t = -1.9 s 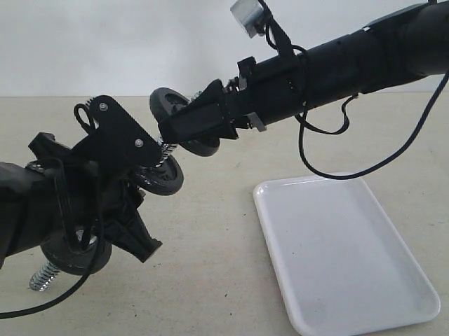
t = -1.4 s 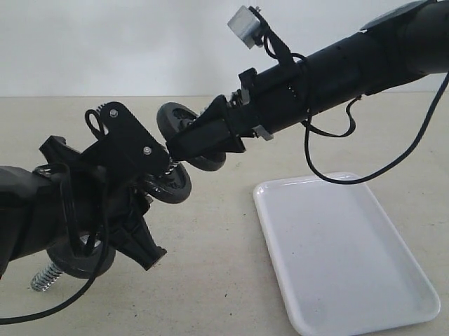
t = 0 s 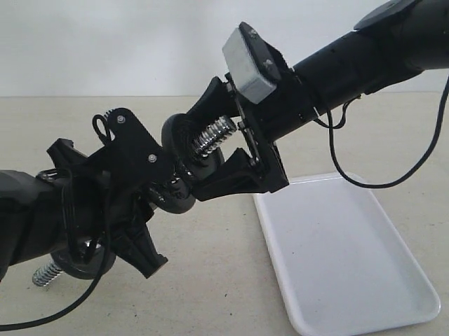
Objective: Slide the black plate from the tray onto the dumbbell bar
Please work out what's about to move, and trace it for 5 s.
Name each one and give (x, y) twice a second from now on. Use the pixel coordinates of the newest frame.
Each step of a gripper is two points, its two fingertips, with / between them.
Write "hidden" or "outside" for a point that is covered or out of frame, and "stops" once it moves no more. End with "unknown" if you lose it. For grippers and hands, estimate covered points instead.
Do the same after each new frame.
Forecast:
black weight plate: (192, 147) (185, 150) (180, 151) (172, 161) (168, 169) (158, 166) (142, 160) (134, 161) (134, 168) stops
chrome dumbbell bar with plates: (128, 211) (121, 212) (117, 212) (116, 212) (115, 211) (108, 211) (98, 210) (98, 215) (108, 224) stops
robot's left gripper: (138, 181)/(152, 196) (128, 182)/(143, 197) (127, 181)/(142, 197) (128, 182)/(143, 197) (131, 175)/(147, 188) (124, 172)/(141, 185) (104, 167)/(123, 178) (95, 167)/(116, 172) (104, 143)/(107, 144) (80, 161)/(83, 162) (106, 176)/(109, 177)
robot's right gripper: (195, 192)/(183, 134) (181, 199)/(169, 138) (177, 196)/(173, 138) (172, 191)/(176, 137) (179, 196)/(184, 141) (184, 179)/(200, 135) (222, 170)/(222, 170) (291, 194)/(292, 194) (299, 201)/(299, 201) (301, 199)/(301, 199) (302, 202)/(302, 202)

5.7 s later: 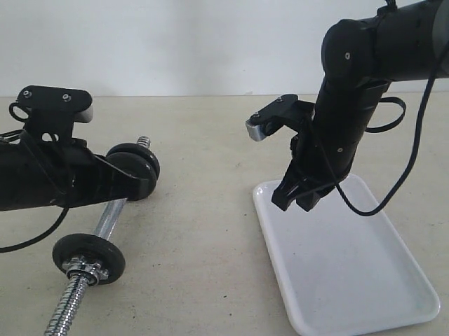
robot's left gripper: (114, 177)/(117, 177) (84, 198)/(87, 199) (78, 193)/(81, 193) (60, 188)/(63, 188) (56, 200)/(59, 201) (50, 181)/(52, 182) (44, 176)/(47, 176) (43, 191)/(46, 191) (57, 215)/(60, 215) (95, 207)/(98, 207) (113, 215)/(116, 215)
robot's right gripper: (302, 203)/(303, 203) (302, 203)/(302, 203) (301, 201)/(301, 201) (300, 202)/(300, 201) (296, 198)/(296, 198) (296, 198)/(296, 197) (293, 195)/(294, 195) (301, 209)/(302, 209) (276, 211)/(277, 211) (247, 207)/(248, 206) (245, 203)/(245, 202)

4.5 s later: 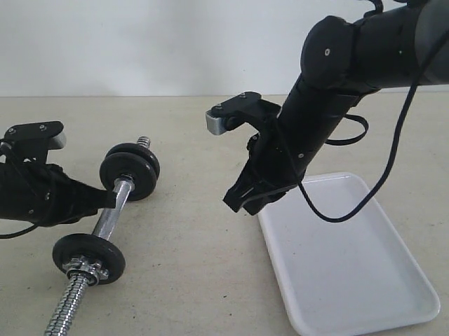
black weight plate: (133, 167) (138, 167) (166, 168) (188, 168) (196, 169) (188, 168) (177, 168) (159, 167) (151, 167) (153, 167) (165, 168)
chrome dumbbell bar with plates: (107, 224) (115, 225) (150, 225) (176, 227) (186, 227) (177, 226) (163, 226) (142, 225) (132, 225) (136, 225) (148, 226)
robot's left gripper: (95, 207)/(98, 207) (113, 215)/(116, 215) (123, 205)/(125, 205) (123, 205)/(125, 205) (123, 205)/(125, 205) (123, 206)/(125, 206) (94, 130)/(97, 130) (69, 177)/(72, 177) (109, 198)/(112, 198) (134, 194)/(136, 194) (144, 194)/(146, 194)
robot's right gripper: (247, 207)/(248, 206) (245, 203)/(245, 202) (245, 202)/(245, 202) (240, 202)/(240, 202) (215, 203)/(215, 203) (207, 200)/(207, 199) (255, 131)/(256, 130) (264, 111)/(265, 111) (264, 111)/(264, 111) (263, 111)/(263, 111) (259, 109)/(260, 109)

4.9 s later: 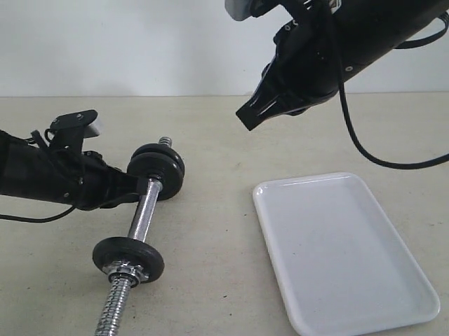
black weight plate: (158, 167) (195, 169) (227, 170) (233, 170) (239, 171) stops
chrome dumbbell bar with plates: (140, 225) (180, 228) (219, 230) (227, 230) (236, 231) (241, 231) stops
robot's left gripper: (139, 194)/(142, 194) (166, 188)/(168, 188) (164, 187)/(167, 188) (146, 159)/(149, 160) (136, 168)/(139, 169) (96, 137)/(99, 138) outside outside outside outside outside
robot's right gripper: (260, 109)/(260, 109) (258, 109)/(259, 109) (271, 159)/(271, 159) (257, 201)/(257, 201) (251, 189)/(251, 189) (268, 156)/(268, 155) (312, 96)/(312, 96) (387, 96)/(388, 96) outside stops

